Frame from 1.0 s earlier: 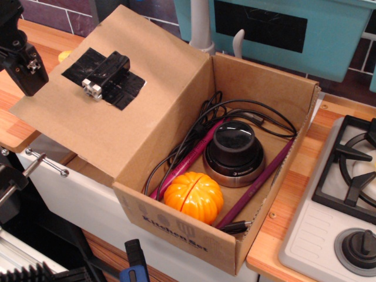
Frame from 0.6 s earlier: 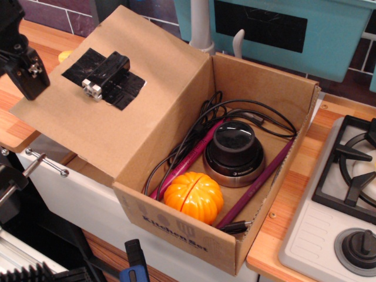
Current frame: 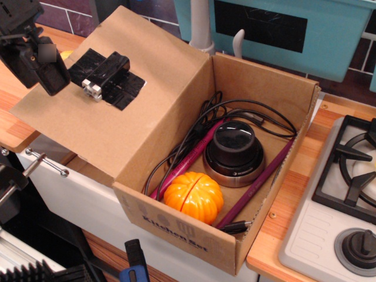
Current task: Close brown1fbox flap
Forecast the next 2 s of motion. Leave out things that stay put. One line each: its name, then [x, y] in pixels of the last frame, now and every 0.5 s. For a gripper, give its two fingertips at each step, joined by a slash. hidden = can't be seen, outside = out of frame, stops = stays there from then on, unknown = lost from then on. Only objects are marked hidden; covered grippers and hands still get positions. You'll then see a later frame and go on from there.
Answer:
brown cardboard box flap: [112, 90] [109, 94] [107, 87] [157, 87] [221, 140]
black robot gripper: [60, 90]/[32, 85] [62, 92]/[30, 93] [68, 72]/[29, 78] [171, 81]/[104, 76] [224, 125]/[162, 137]

